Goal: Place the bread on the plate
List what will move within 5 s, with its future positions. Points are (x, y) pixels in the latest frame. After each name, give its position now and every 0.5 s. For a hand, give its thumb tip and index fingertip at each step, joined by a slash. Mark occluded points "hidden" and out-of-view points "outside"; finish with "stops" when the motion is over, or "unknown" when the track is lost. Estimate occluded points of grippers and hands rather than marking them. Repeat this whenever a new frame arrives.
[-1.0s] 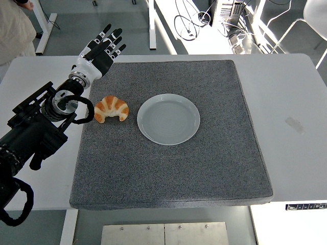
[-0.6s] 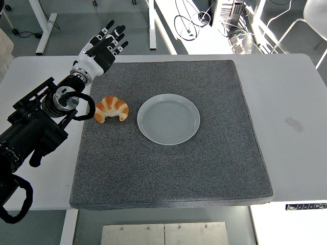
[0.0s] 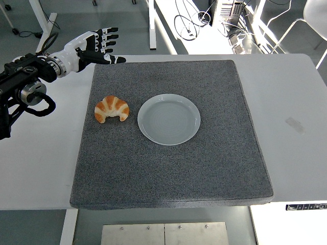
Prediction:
croissant: (111, 108) (111, 108) (111, 108) (111, 108) (111, 108) (112, 108) (113, 107) (116, 88) (121, 70) (148, 74) (174, 93)
white and black robot hand: (125, 60)/(118, 29) (118, 79)/(122, 37) (99, 99)/(113, 61) (99, 118)/(114, 82) (108, 119)/(121, 83) (111, 124)/(123, 92) (115, 114)/(123, 97) (118, 96)/(128, 80) (123, 77)/(133, 61) (150, 82)/(162, 67) (174, 100)/(188, 87)

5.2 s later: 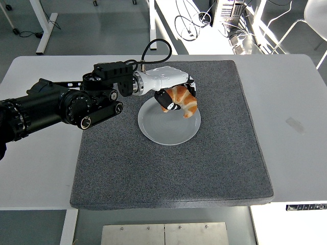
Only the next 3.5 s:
croissant: (179, 101) (173, 109) (169, 111) stops
white and black robot hand: (180, 108)/(195, 95) (174, 115)/(188, 104) (169, 118)/(183, 106) (170, 117)/(185, 100) (175, 104)/(195, 65) (179, 45)/(186, 6) (141, 1)/(141, 0) (135, 1)/(122, 0)

